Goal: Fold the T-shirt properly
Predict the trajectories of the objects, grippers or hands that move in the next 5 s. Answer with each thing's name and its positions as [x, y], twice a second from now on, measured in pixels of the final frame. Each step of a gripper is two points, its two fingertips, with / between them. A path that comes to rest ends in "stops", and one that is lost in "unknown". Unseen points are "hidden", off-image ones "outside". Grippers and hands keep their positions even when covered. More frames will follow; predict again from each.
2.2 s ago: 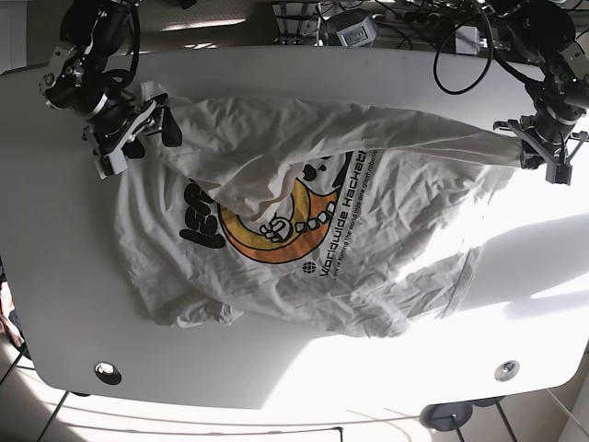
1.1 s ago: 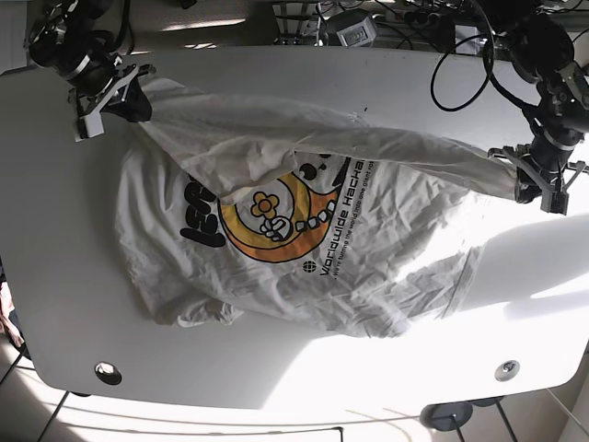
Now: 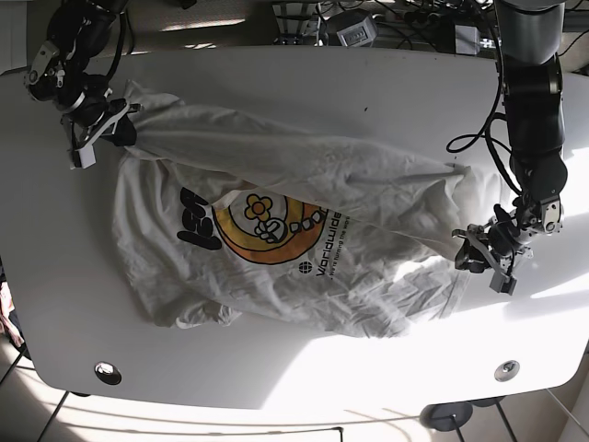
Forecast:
white printed T-shirt: [291, 219] [291, 219] [291, 219] [291, 218] [293, 198] [300, 169] stops
robot's left gripper: [471, 269]/[463, 267] [509, 266]/[487, 259] [546, 207]/[523, 206] [508, 198]/[486, 196] [501, 159]/[500, 159] [523, 120]/[521, 119] [508, 160]/[488, 154] [466, 151]/[445, 142] [460, 144]/[441, 136] [458, 138]/[438, 130] [458, 137]/[438, 130]
robot's right gripper: [129, 144]/[127, 144] [140, 149]/[103, 155] [152, 92]/[115, 97] [149, 100]/[136, 101] [129, 96]/[126, 97] [122, 74]/[114, 76] [150, 122]/[109, 134] [230, 134]/[194, 156] [211, 143]/[210, 144] [169, 187]/[167, 188] [171, 191]/[127, 206]

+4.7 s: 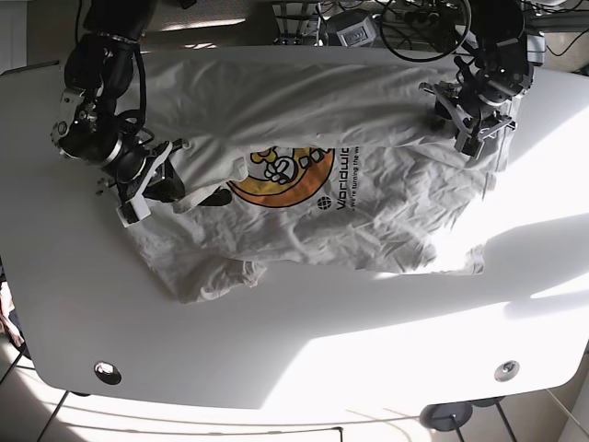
white printed T-shirt: [300, 166] [300, 166] [299, 166] [297, 163] [295, 161] [295, 161] [295, 161] [295, 161] [294, 159] [291, 152] [291, 141]
robot's left gripper: [458, 138]/[439, 130] [458, 137]/[438, 130] [464, 135]/[443, 127] [466, 112]/[446, 104] [475, 158]/[454, 149] [481, 194]/[459, 186] [483, 198]/[461, 191] [508, 255]/[478, 266] [464, 260]/[463, 260] [481, 269]/[480, 268] [492, 200]/[491, 199]
robot's right gripper: [176, 196]/[173, 197] [166, 178]/[129, 190] [133, 96]/[99, 103] [115, 80]/[85, 82] [120, 151]/[86, 158] [155, 267]/[124, 269] [178, 258]/[152, 257] [167, 252]/[166, 252] [170, 252]/[168, 252] [133, 270]/[131, 271] [103, 177]/[100, 178]

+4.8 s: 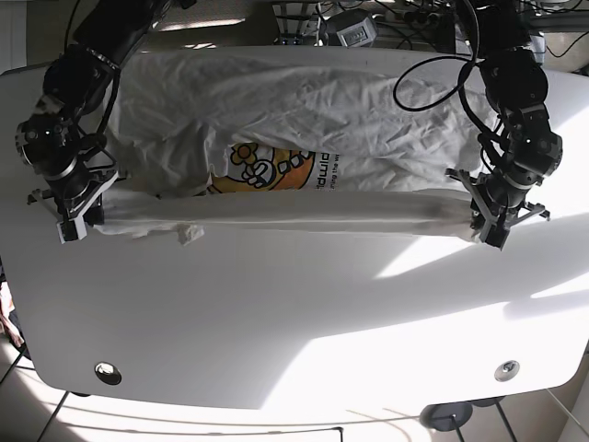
white printed T-shirt: [290, 148] [292, 131] [293, 127] [294, 126] [294, 126] [294, 126] [294, 126] [291, 125] [287, 121] [283, 120] [283, 134]
robot's left gripper: [480, 230]/[479, 230] [493, 172]/[487, 170] [508, 187]/[478, 175] [488, 158]/[465, 150] [486, 158]/[465, 150] [488, 158]/[467, 150] [487, 157]/[467, 149] [486, 157]/[466, 150] [485, 159]/[465, 151] [491, 159]/[470, 151] [492, 166]/[470, 157]
robot's right gripper: [96, 226]/[94, 227] [113, 139]/[108, 139] [140, 195]/[93, 202] [142, 200]/[140, 200] [96, 182]/[94, 182] [151, 210]/[113, 210] [145, 211]/[142, 211] [123, 181]/[120, 182] [100, 120]/[96, 120] [96, 100]/[52, 96] [141, 128]/[95, 133]

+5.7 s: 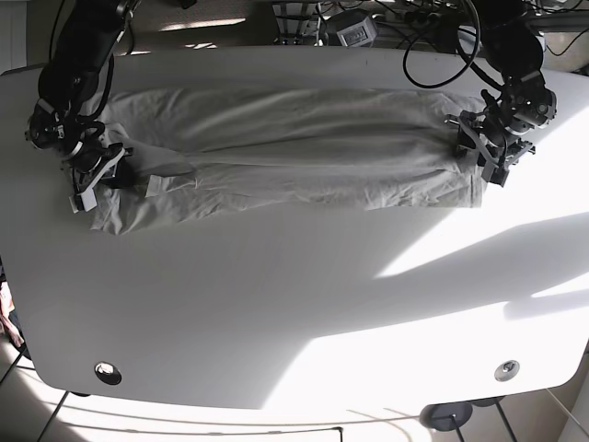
white printed T-shirt: [282, 152] [285, 153] [285, 153] [276, 155] [260, 157] [235, 157] stops
robot's left gripper: [478, 152]/[458, 145] [520, 151]/[490, 149] [500, 145]/[470, 148] [466, 146]/[463, 146] [335, 191]/[331, 189] [283, 185]/[265, 172] [306, 212]/[277, 200] [276, 148]/[258, 119] [285, 203]/[261, 175] [296, 213]/[273, 191] [255, 229]/[232, 200]
robot's right gripper: [128, 183]/[121, 184] [140, 184]/[133, 185] [142, 184]/[134, 185] [136, 182]/[129, 183] [138, 181]/[130, 181] [138, 179]/[130, 179] [139, 179]/[132, 179] [139, 176]/[131, 176] [139, 175]/[131, 176] [144, 176]/[136, 176] [144, 176]/[136, 177]

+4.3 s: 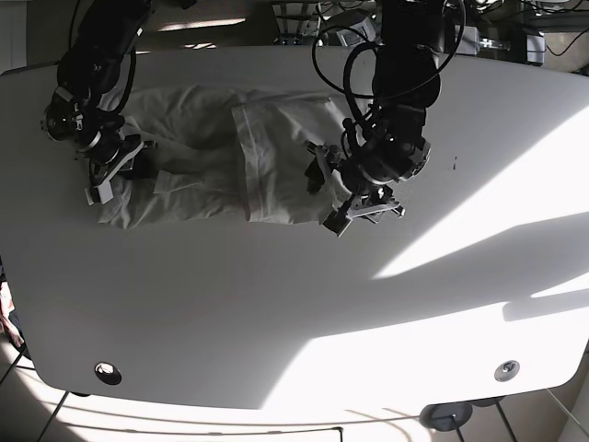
white printed T-shirt: [227, 157] [230, 157] [231, 157] [233, 157] [236, 157] [236, 158] [245, 162] [278, 167] [292, 168] [296, 170] [300, 174]
robot's left gripper: [344, 216]/[316, 197] [255, 223]/[234, 198] [342, 204]/[328, 194] [350, 173]/[350, 173] [359, 173]/[358, 173] [359, 173]/[359, 173] [351, 171]/[350, 171] [350, 175]/[349, 175] [350, 177]/[349, 176] [375, 202]/[375, 202] [433, 211]/[432, 211]
robot's right gripper: [144, 176]/[136, 176] [144, 176]/[136, 176] [128, 196]/[118, 196] [88, 169]/[57, 155] [122, 159]/[96, 148] [142, 152]/[126, 147] [142, 179]/[137, 179] [306, 172]/[302, 175] [341, 161]/[300, 194] [296, 141]/[268, 158] [350, 118]/[329, 150]

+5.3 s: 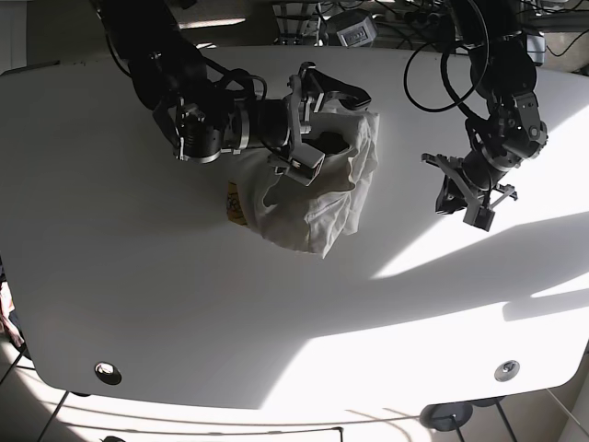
white printed T-shirt: [303, 175] [306, 169] [307, 166] [307, 166] [309, 166] [311, 166] [310, 167] [312, 176] [314, 184] [316, 191] [320, 198]
robot's left gripper: [445, 213]/[444, 213] [445, 211]/[445, 210] [341, 134]/[340, 134] [356, 143]/[356, 142] [308, 117]/[307, 116] [442, 197]/[441, 196] [339, 152]/[339, 151] [391, 186]/[391, 186] [376, 188]/[375, 188] [387, 164]/[386, 164] [369, 243]/[369, 242]
robot's right gripper: [368, 103]/[351, 141] [392, 131]/[372, 172] [317, 214]/[308, 221] [347, 248]/[337, 255] [298, 237]/[287, 245] [292, 177]/[281, 186] [250, 211]/[240, 215] [236, 196]/[226, 199] [244, 201]/[233, 208] [221, 195]/[211, 199] [239, 164]/[229, 169]

